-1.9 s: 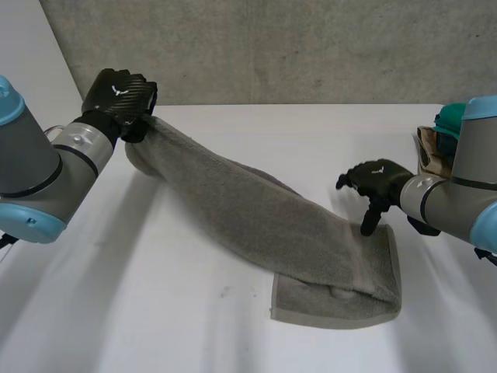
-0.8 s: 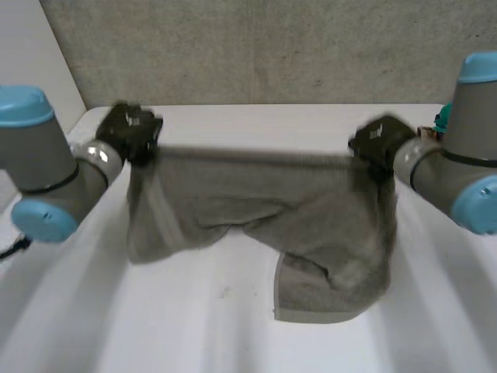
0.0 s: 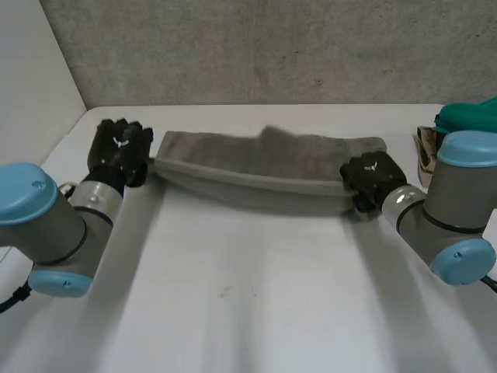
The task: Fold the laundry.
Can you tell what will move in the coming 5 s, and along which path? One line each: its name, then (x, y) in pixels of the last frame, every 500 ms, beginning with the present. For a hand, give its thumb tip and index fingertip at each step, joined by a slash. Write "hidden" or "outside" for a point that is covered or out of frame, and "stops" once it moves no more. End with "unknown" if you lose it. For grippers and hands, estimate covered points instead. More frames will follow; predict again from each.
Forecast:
grey towel: (268, 169) (265, 179) (266, 181) (258, 160) (260, 192) (259, 208) (248, 182) (259, 228) (263, 219) (268, 213) (289, 217)
left robot hand: (144, 173)/(149, 153) (135, 174)/(140, 156) (131, 172)/(136, 154) (105, 139)/(109, 120) (96, 144)/(101, 127) (106, 174)/(113, 157) (113, 194)/(120, 176) (114, 245)/(130, 223) (137, 190)/(157, 153) (160, 193)/(181, 132) (160, 198)/(175, 129)
right robot hand: (357, 202)/(346, 184) (371, 215)/(358, 181) (361, 214)/(342, 182) (383, 169)/(369, 145) (419, 154)/(406, 135) (414, 174)/(400, 156) (387, 192)/(376, 174) (416, 245)/(396, 227) (407, 201)/(390, 166) (409, 215)/(394, 173) (441, 220)/(429, 201)

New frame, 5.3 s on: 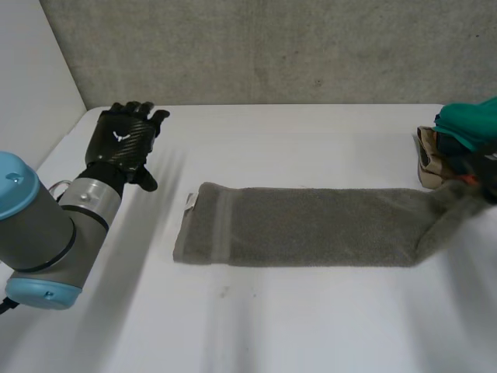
grey towel: (320, 225) (248, 223) (250, 224) (250, 224) (272, 235) (279, 236) (270, 236) (251, 237) (252, 239) (252, 239) (248, 235)
left robot hand: (153, 187)/(166, 113) (149, 189)/(162, 113) (204, 207)/(228, 134) (228, 232)/(248, 172) (161, 204)/(175, 138) (175, 211)/(187, 151) (172, 214)/(181, 151) (176, 225)/(183, 156) (226, 258)/(234, 197) (228, 194)/(262, 120) (243, 206)/(284, 127)
right robot hand: (486, 196)/(471, 176) (206, 254)/(164, 213) (305, 261)/(285, 224) (320, 258)/(306, 228) (353, 260)/(336, 232) (357, 263)/(340, 236) (300, 267)/(277, 239) (231, 267)/(205, 228) (283, 261)/(265, 198) (285, 262)/(257, 190) (269, 276)/(244, 226)

